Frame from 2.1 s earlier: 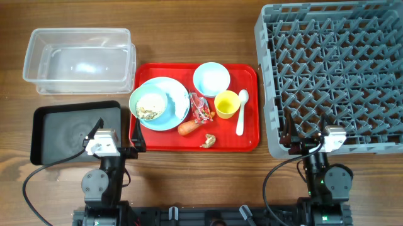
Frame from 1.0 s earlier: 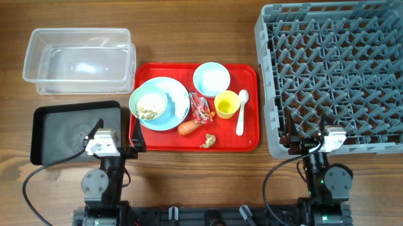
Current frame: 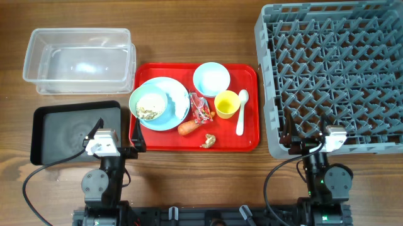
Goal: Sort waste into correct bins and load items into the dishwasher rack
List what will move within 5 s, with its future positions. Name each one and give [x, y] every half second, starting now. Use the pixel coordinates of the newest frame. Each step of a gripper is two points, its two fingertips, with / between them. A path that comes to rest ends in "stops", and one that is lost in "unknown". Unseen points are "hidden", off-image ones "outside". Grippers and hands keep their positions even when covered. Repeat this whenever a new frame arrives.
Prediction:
crumpled white napkin: [180, 104] [180, 104] [180, 104] [180, 104] hidden hidden hidden hidden hidden [99, 55] [99, 55]
robot's left gripper: [103, 119]/[137, 119] [104, 120]/[137, 119] [109, 96]/[143, 95] [160, 104]/[190, 111] [174, 95]/[197, 99] [185, 103]/[186, 103] [166, 66]/[166, 66] [88, 48]/[95, 45] [117, 63]/[147, 58] [184, 114]/[208, 108] [196, 116]/[207, 112]
robot's right gripper: [289, 114]/[321, 114] [285, 114]/[313, 115] [284, 105]/[316, 107] [282, 109]/[313, 111] stops

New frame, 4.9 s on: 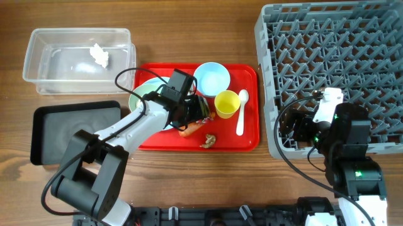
red candy wrapper: [200, 108] [203, 108] [203, 108] [177, 85] [111, 54] [92, 71] stops
pale green bowl: [148, 102] [148, 102] [148, 102] [148, 102] [148, 102] [148, 102] [148, 102] [148, 102] [145, 104] [123, 107] [101, 112]
rice and food scraps: [149, 107] [149, 107] [149, 107] [149, 107] [149, 107] [149, 107] [149, 107] hidden [145, 112] hidden [95, 117]
robot's left gripper: [194, 117]/[209, 112] [198, 115]/[206, 112] [201, 113]/[201, 113] [189, 106]/[189, 106] [97, 56]/[97, 56] [105, 66]/[111, 61] [160, 90]/[170, 89] [166, 101]/[166, 101] [164, 101]/[164, 101] [137, 97]/[137, 97] [107, 99]/[107, 99]

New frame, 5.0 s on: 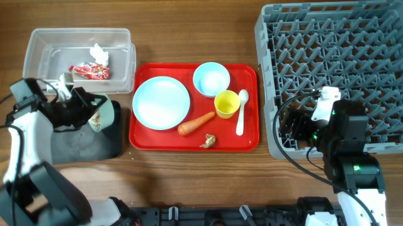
pale green bowl: [101, 112] [101, 104] [97, 105] [94, 107] [93, 108] [102, 103] [149, 99] [160, 106] [164, 109] stops
rice and food scraps: [95, 117] [98, 124] [102, 124] stops
robot's left gripper: [107, 99]/[107, 99] [99, 93]/[99, 93] [92, 94]/[92, 94] [86, 96]/[86, 96] [87, 97]/[87, 97] [96, 95]/[96, 95] [159, 95]/[159, 95] [176, 98]/[183, 100] [189, 83]/[202, 85] [208, 91]/[221, 93] [217, 104]/[217, 104]

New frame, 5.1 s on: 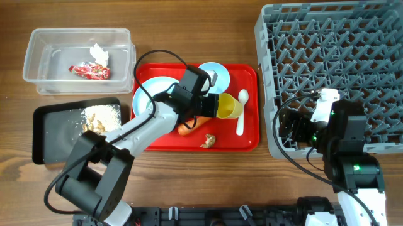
yellow cup: [228, 106] [228, 96] [235, 97] [242, 98] [246, 94] [307, 86] [365, 94] [380, 108] stops
robot's left gripper: [218, 105]/[218, 105] [210, 84]/[210, 84] [225, 97]/[225, 97] [233, 100]/[233, 100] [214, 100]/[222, 96] [156, 96]/[172, 91] [144, 94]/[162, 89] [144, 95]/[162, 90] [143, 96]/[163, 90] [128, 105]/[151, 98] [109, 112]/[134, 99]
robot's right gripper: [280, 111]/[312, 114] [253, 105]/[275, 93] [242, 114]/[249, 94] [244, 108]/[248, 95] [246, 99]/[255, 92] [300, 76]/[321, 79] [382, 101]/[398, 119] [380, 90]/[401, 117] [330, 74]/[348, 89] [226, 68]/[253, 62] [227, 82]/[232, 83]

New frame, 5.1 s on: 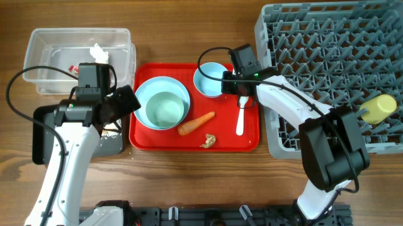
light blue bowl: [212, 80] [247, 54] [339, 26] hidden hidden [390, 58] [384, 58] [380, 58] stops
robot's right gripper: [227, 83]/[232, 84] [244, 68]/[244, 68] [395, 23]/[396, 23] outside outside [390, 48]/outside [356, 43]/[383, 42] [260, 72]/[280, 69] [232, 97]/[250, 97] [237, 96]/[248, 97] [239, 97]/[247, 98]

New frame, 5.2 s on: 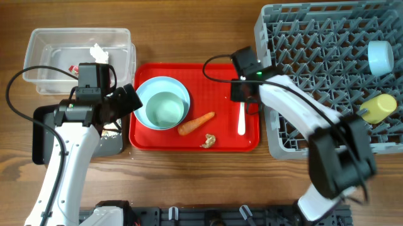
pale green bowl: [164, 109] [164, 109] [164, 109] [164, 109] [166, 109] [174, 106] [204, 87] [236, 64] hidden hidden [377, 58]
white plastic spoon: [242, 112] [270, 108] [281, 101] [276, 97] [276, 97] [276, 97] [276, 97] hidden [276, 97] stops
light blue plate: [161, 103] [161, 103] [161, 103] [161, 103] [162, 103] [167, 102] [178, 100] [184, 100] stops
robot's left gripper: [107, 112]/[135, 98] [107, 112]/[135, 98] [107, 113]/[135, 98] [107, 114]/[135, 100] [82, 128]/[108, 106] stops
robot's right gripper: [239, 92]/[248, 93] [282, 75]/[293, 74] [276, 87]/[291, 84] [224, 74]/[238, 68] [175, 109]/[187, 103] [192, 103]/[193, 103] [219, 89]/[220, 89] [325, 33]/[325, 33] outside [394, 55]/[394, 55] [370, 53]/[371, 53]

